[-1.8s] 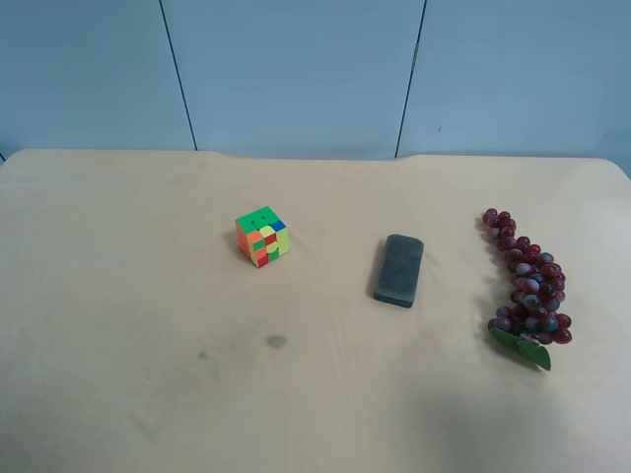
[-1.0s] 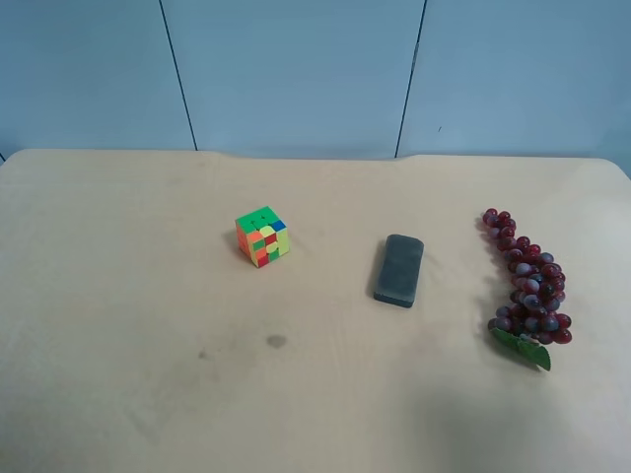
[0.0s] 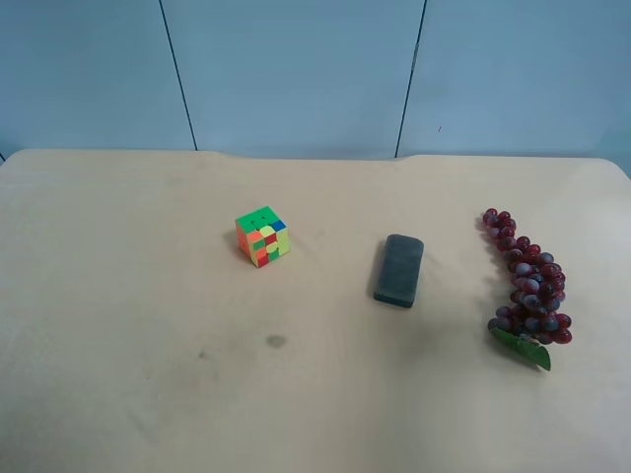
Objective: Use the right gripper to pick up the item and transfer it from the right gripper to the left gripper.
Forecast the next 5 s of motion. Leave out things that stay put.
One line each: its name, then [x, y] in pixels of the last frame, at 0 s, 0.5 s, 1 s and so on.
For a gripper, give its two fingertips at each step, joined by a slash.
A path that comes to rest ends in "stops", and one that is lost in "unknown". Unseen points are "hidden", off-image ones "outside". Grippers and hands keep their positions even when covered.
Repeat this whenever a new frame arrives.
bunch of purple grapes: [528, 291] [528, 291] [528, 291] [528, 291] [528, 291] [528, 291] [528, 290] [527, 288] [522, 280] [481, 256] [416, 230]
right gripper: outside outside [493, 235]/[569, 236] [480, 247]/[552, 246] [476, 262]/[544, 257] [474, 263]/[540, 255] [487, 260]/[522, 255] [495, 254]/[508, 251] [488, 236]/[500, 234] [453, 208]/[464, 207] [398, 180]/[408, 181]

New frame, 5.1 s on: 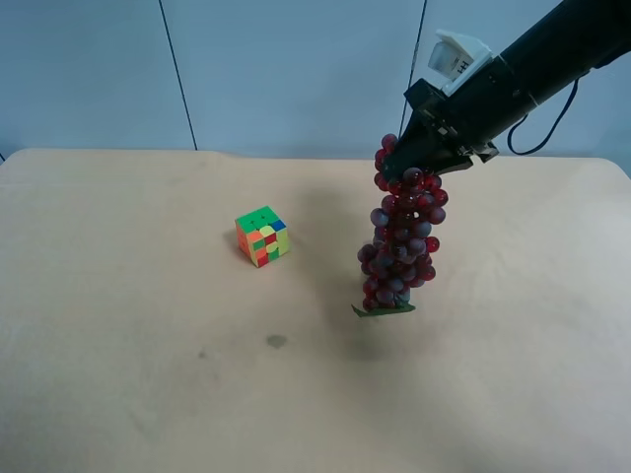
bunch of purple grapes: [402, 226] [368, 214] [343, 210] [341, 211] [341, 210] [337, 204] [331, 194] [326, 183] [325, 178] [331, 177] [328, 186]
left gripper: outside outside outside [81, 210]/[20, 227] [148, 163]/[123, 181] [197, 182]/[189, 194] [249, 200]/[239, 204] [296, 194]/[282, 196] [322, 186]/[306, 187] [344, 186]/[324, 186] [348, 180]/[327, 180]
right gripper: [385, 174]/[395, 175] [343, 155]/[352, 157] [317, 144]/[326, 147] [314, 143]/[323, 146] [312, 142]/[321, 145] [308, 135]/[316, 138] [302, 123]/[311, 127] [298, 112]/[307, 117] [299, 106]/[308, 111] [302, 105]/[311, 110] [295, 116]/[304, 121]

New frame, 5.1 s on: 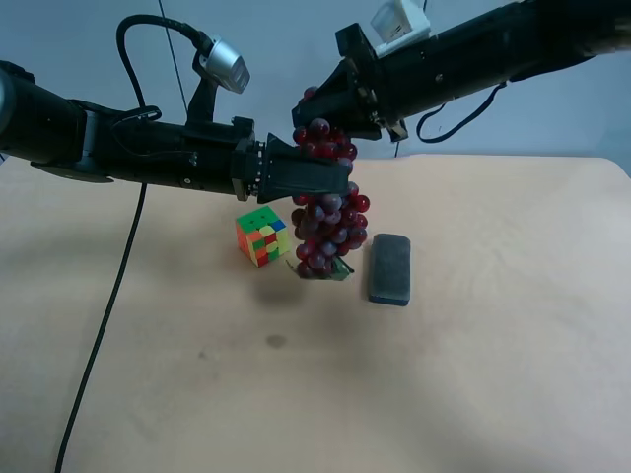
bunch of purple grapes: [327, 187] [303, 192] [309, 184] [310, 185] [310, 188] [309, 194] stops
right gripper: [294, 118]/[303, 123] [274, 120]/[283, 126] [269, 109]/[278, 115] [267, 106]/[276, 112] [267, 108]/[276, 114] [256, 104]/[303, 145] [311, 122]/[372, 132] [454, 125]/[507, 119] [616, 177]/[622, 178] outside outside

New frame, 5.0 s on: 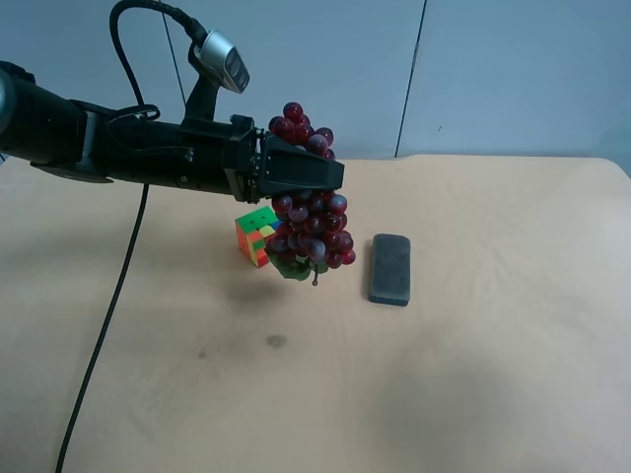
bunch of purple grapes: [309, 196] [309, 196] [309, 197] [264, 205] [169, 212] [150, 236] [127, 245] [110, 245] stops
left gripper: [343, 175]/[336, 177] [343, 175]/[336, 177] [343, 175]/[336, 177] [311, 197]/[303, 196] [218, 204]/[206, 200] [196, 230]/[180, 226] [170, 238]/[152, 233] [156, 244]/[110, 234] [143, 252]/[71, 240] [66, 176]/[3, 174] outside

